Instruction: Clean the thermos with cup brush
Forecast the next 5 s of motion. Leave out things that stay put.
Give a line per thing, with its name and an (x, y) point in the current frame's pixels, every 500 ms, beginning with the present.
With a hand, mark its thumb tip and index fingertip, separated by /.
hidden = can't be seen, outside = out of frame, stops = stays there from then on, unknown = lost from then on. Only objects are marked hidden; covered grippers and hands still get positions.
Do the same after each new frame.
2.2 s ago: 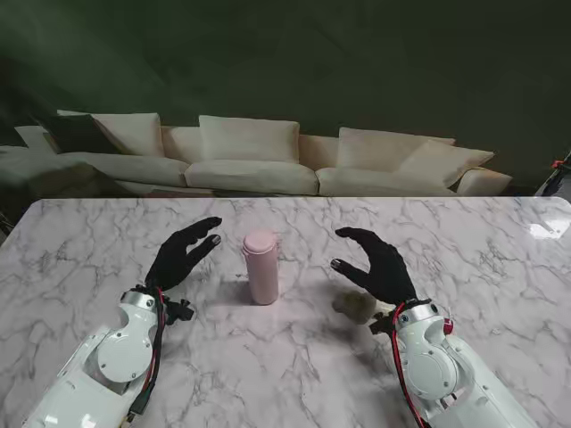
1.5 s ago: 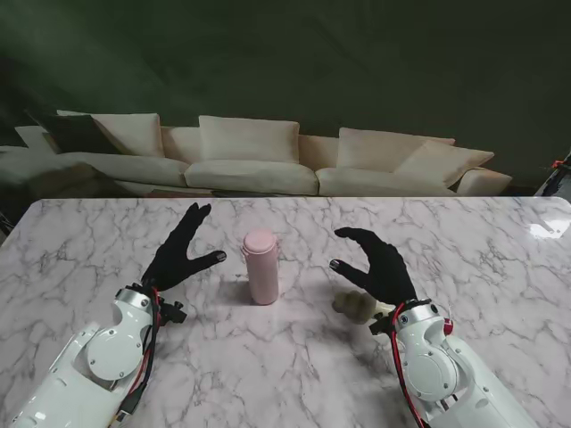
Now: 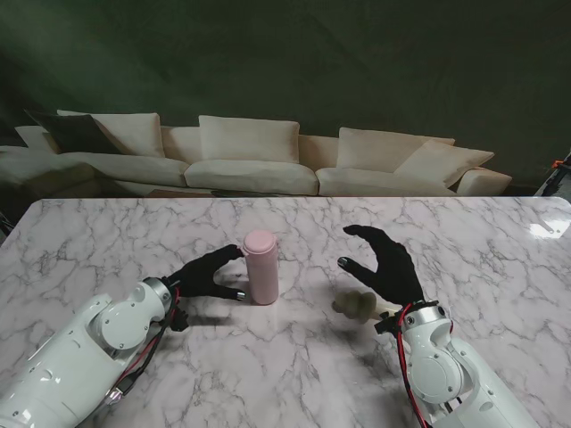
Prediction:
pink thermos body: (262, 276) (262, 276) (262, 276) (262, 276) (261, 274) (251, 265) (237, 262) (247, 269) (254, 274) (259, 278) (260, 277)
pink thermos lid: (260, 243) (260, 243) (260, 243) (260, 243) (263, 241) (266, 239) (266, 247) (284, 260) (292, 267) (297, 273) (298, 272)
left robot hand: (244, 296)/(244, 251) (249, 294)/(246, 247) (255, 292)/(250, 244) (264, 290)/(255, 247) (272, 281)/(259, 241) (265, 277)/(255, 229) (249, 282)/(249, 235) (258, 292)/(264, 245) (265, 298)/(272, 251) (271, 302)/(277, 256) (272, 301)/(277, 255)
right robot hand: (339, 260)/(344, 229) (338, 261)/(343, 229) (337, 261)/(342, 229) (336, 262)/(341, 230) (336, 262)/(341, 229) (337, 260)/(342, 227) (337, 260)/(342, 227) (332, 263)/(342, 228) (312, 261)/(327, 233) (290, 258)/(306, 240) (277, 262)/(286, 248)

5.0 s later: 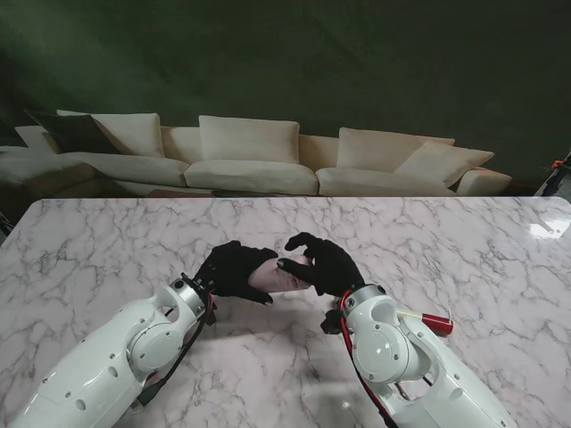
right robot hand: (277, 262)/(286, 248) (276, 274)/(277, 257) (279, 276)/(277, 256) (293, 262)/(302, 224) (283, 275)/(290, 252) (278, 277)/(273, 264) (281, 271)/(276, 251) (289, 274)/(300, 246) (285, 284)/(282, 254) (279, 288)/(271, 273) (287, 276)/(282, 243)

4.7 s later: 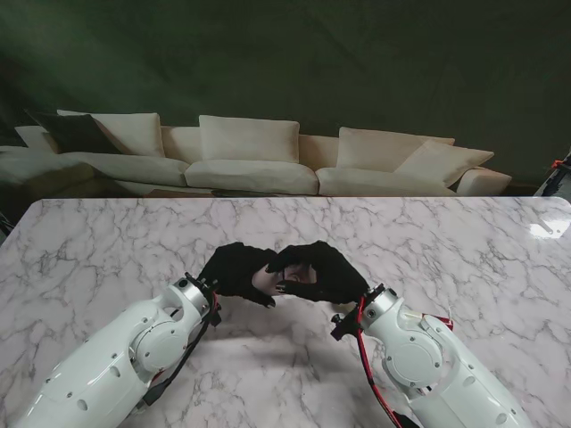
pink thermos lid: (301, 274) (300, 267) (302, 268) (302, 268) (302, 267) (302, 267) (311, 264) (331, 256) (351, 249) (394, 252) (397, 264)
right robot hand: (277, 286)/(267, 270) (295, 267)/(295, 220) (295, 285)/(296, 239) (291, 292)/(275, 261) (287, 291)/(275, 242) (289, 291)/(287, 232) (299, 285)/(307, 232) (315, 271)/(321, 231) (330, 259)/(335, 231) (377, 265)/(380, 241) (383, 275)/(382, 255)

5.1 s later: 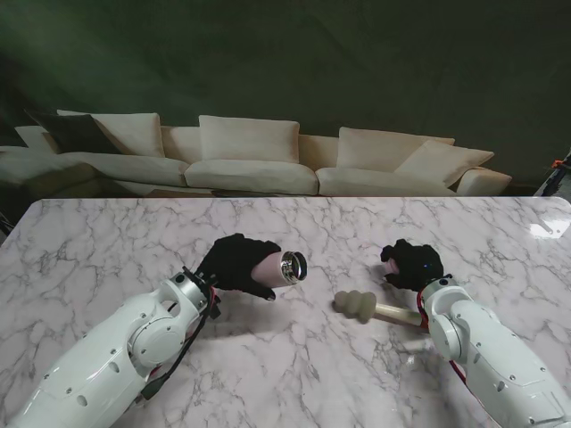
sponge cup brush with cream and red handle: (393, 314) (393, 314) (393, 314) (393, 314) (393, 314) (393, 315) (396, 316) (401, 313) (404, 309) (401, 294) (392, 269)
left robot hand: (275, 298)/(281, 249) (275, 298)/(282, 249) (274, 298)/(281, 249) (274, 299)/(281, 250) (274, 300)/(280, 251) (274, 301)/(281, 251) (274, 301)/(281, 251) (274, 301)/(281, 251) (272, 300)/(283, 251) (276, 301)/(287, 254) (282, 303)/(294, 255)
right robot hand: (385, 277)/(382, 258) (378, 280)/(380, 247) (383, 273)/(385, 232) (379, 306)/(384, 265) (375, 338)/(383, 298) (382, 335)/(388, 302) (393, 327)/(395, 305) (400, 322)/(398, 301) (399, 315)/(396, 294) (401, 302)/(389, 279) (393, 277)/(377, 257)

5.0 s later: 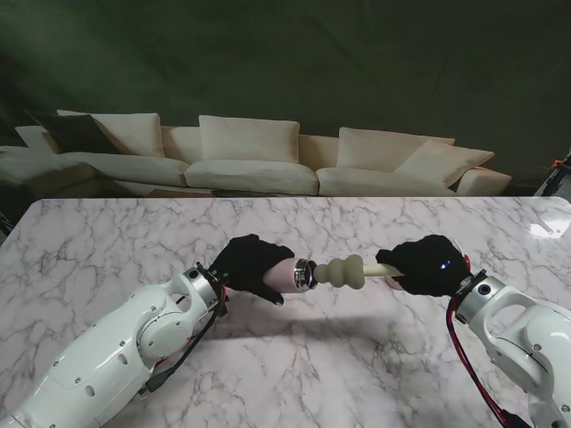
pink thermos body: (271, 275) (274, 274) (275, 274) (275, 273) (274, 273) (277, 273) (280, 273) (279, 272) (279, 272) (283, 275) (283, 274)
sponge cup brush with cream and red handle: (392, 269) (375, 265) (361, 263) (347, 262) (334, 261) (324, 262) (327, 266) (328, 267) (328, 267) (319, 268) (321, 267)
left robot hand: (282, 303)/(294, 255) (285, 303)/(296, 254) (287, 302)/(297, 253) (287, 300)/(296, 251) (285, 300)/(294, 251) (291, 300)/(298, 250) (294, 301)/(302, 250) stops
right robot hand: (393, 277)/(377, 257) (379, 271)/(361, 253) (368, 269)/(350, 252) (356, 267)/(338, 251) (344, 267)/(327, 250) (335, 267)/(318, 250) (335, 276)/(317, 246) (346, 280)/(326, 243) (351, 277)/(334, 247) (345, 276)/(327, 250) (346, 276)/(329, 250)

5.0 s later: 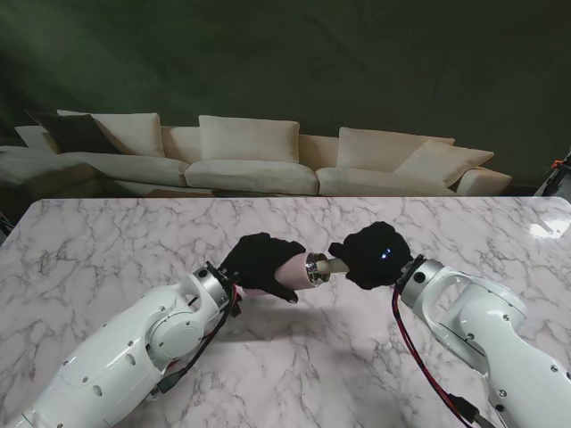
sponge cup brush with cream and red handle: (321, 267) (314, 268) (317, 264) (317, 263) (311, 265) (312, 262) (319, 260) (320, 260) (310, 262) (320, 259) (332, 259)
right robot hand: (346, 276)/(329, 250) (338, 275)/(322, 250) (341, 269)/(326, 246) (341, 269)/(326, 246) (335, 271)/(321, 248) (335, 268)/(321, 245) (342, 267)/(328, 243) (342, 266)/(328, 242) (334, 268)/(320, 244) (342, 267)/(329, 242) (352, 266)/(342, 241)

